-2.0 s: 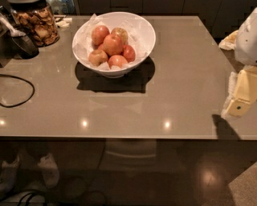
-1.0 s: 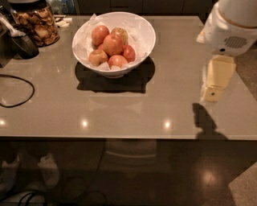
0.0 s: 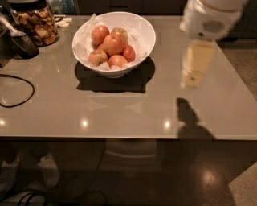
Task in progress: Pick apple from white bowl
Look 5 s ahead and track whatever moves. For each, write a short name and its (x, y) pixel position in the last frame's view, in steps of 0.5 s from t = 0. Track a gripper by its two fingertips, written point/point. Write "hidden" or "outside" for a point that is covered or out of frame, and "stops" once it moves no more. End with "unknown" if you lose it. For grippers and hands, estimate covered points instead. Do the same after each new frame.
robot gripper with yellow fingers: (188, 89)/(188, 66) (173, 80)/(174, 59) (159, 72)/(160, 51) (144, 63)/(147, 44) (131, 55)/(135, 37) (117, 49)/(123, 32) (104, 47)/(112, 30) (102, 45)/(112, 31) (102, 44)/(114, 32) (104, 45)/(117, 34) (105, 46)/(120, 36)

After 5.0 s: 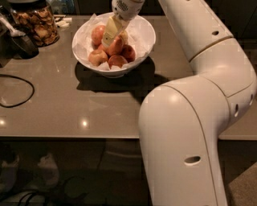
red apple: (113, 45) (113, 45) (113, 45) (113, 45) (113, 45) (113, 45) (113, 45) (112, 43) (111, 42) (108, 39) (105, 33)
robot gripper with yellow fingers: (105, 46)/(120, 36) (105, 48)/(121, 38) (105, 51)/(121, 41) (105, 52)/(122, 42) (104, 52)/(122, 43) (105, 52)/(121, 43) (108, 52)/(119, 43) (106, 49)/(117, 40) (105, 46)/(116, 38) (102, 42)/(114, 34) (98, 35)/(110, 28)

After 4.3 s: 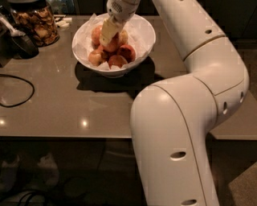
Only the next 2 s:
red apple: (110, 41) (106, 35) (102, 28) (99, 23) (96, 20)
robot gripper with yellow fingers: (104, 44)/(115, 36) (100, 38)/(111, 30) (95, 31)/(107, 24) (92, 26)/(104, 19) (90, 22)/(102, 15)

